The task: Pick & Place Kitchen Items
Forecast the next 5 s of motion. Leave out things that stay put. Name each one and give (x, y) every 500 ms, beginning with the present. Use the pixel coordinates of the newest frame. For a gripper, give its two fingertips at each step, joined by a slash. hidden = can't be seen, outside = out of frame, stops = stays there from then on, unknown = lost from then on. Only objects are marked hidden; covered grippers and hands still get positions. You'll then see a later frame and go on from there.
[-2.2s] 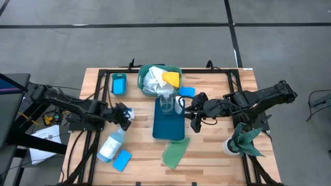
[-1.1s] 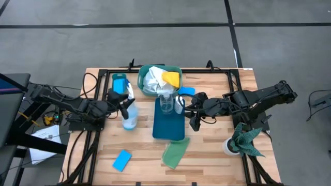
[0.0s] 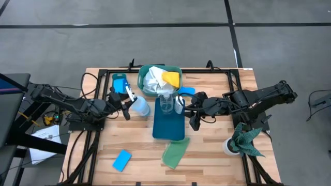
robot's left gripper: (134, 93)/(136, 96) (135, 96)/(137, 99) (134, 97)/(136, 102) (134, 97)/(138, 106) (130, 97)/(132, 104) (130, 100)/(132, 108) (129, 98)/(131, 106) (126, 94)/(129, 104) (126, 101)/(128, 110) (122, 102)/(120, 110) (138, 110)/(136, 118)

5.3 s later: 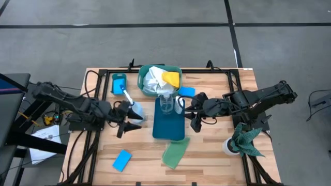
robot's left gripper: (143, 118)/(142, 126) (126, 128)/(120, 135) (128, 92)/(128, 104) (143, 106)/(138, 117) (136, 94)/(132, 104) (131, 95)/(127, 104) (130, 90)/(127, 98) (129, 93)/(127, 98) (129, 95)/(128, 97) stops

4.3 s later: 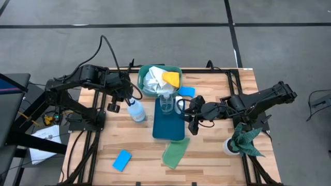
light blue spray bottle: (134, 107) (135, 110) (135, 114) (136, 116) (139, 116) (141, 116) (143, 117) (142, 115) (145, 114) (149, 113) (157, 116)
robot's left gripper: (129, 96)/(128, 98) (128, 97)/(128, 98) (128, 98)/(128, 99) (128, 101)/(128, 102) (128, 101)/(128, 102) (132, 102)/(132, 103) (134, 101)/(134, 102) (131, 98)/(131, 99) (131, 97)/(131, 98) (136, 97)/(135, 98) (147, 101)/(147, 102)
robot's right gripper: (180, 117)/(181, 113) (179, 118)/(180, 113) (179, 118)/(180, 114) (180, 116)/(181, 111) (182, 113)/(183, 108) (182, 112)/(184, 107) (182, 112)/(184, 108) (182, 111)/(184, 107) (182, 109)/(183, 105) stops

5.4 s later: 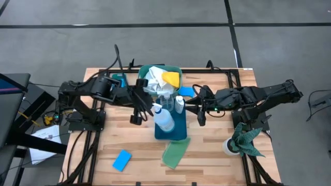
robot's left gripper: (154, 102)/(153, 103) (159, 100)/(159, 101) (161, 98)/(161, 99) (160, 97)/(159, 98) (160, 93)/(159, 97) (153, 84)/(153, 88) (135, 80)/(136, 84) (138, 97)/(138, 101) (127, 131)/(126, 134) (119, 155)/(119, 158) (115, 162)/(116, 164)
robot's right gripper: (184, 107)/(185, 103) (184, 107)/(185, 102) (185, 105)/(186, 100) (187, 103)/(188, 98) (187, 102)/(188, 98) (187, 103)/(188, 98) (191, 101)/(192, 96) (191, 103)/(192, 99) (192, 104)/(193, 100) stops

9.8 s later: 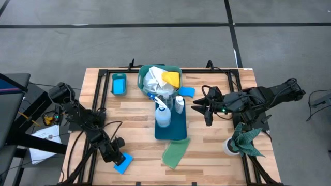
blue sponge: (123, 163) (128, 160) (131, 151) (131, 134) (131, 117) (134, 100) (132, 82) (128, 72) (125, 70) (125, 71) (126, 67)
robot's left gripper: (120, 159)/(121, 160) (125, 157)/(125, 157) (128, 150)/(128, 150) (130, 136)/(130, 136) (127, 117)/(127, 117) (130, 103)/(130, 103) (130, 83)/(130, 83) (123, 70)/(123, 70) (121, 72)/(121, 72) stops
robot's right gripper: (191, 107)/(193, 103) (191, 107)/(193, 103) (191, 107)/(193, 103) (192, 107)/(193, 103) (191, 106)/(193, 102) (191, 104)/(193, 100) (191, 103)/(193, 99) (191, 101)/(193, 98) stops

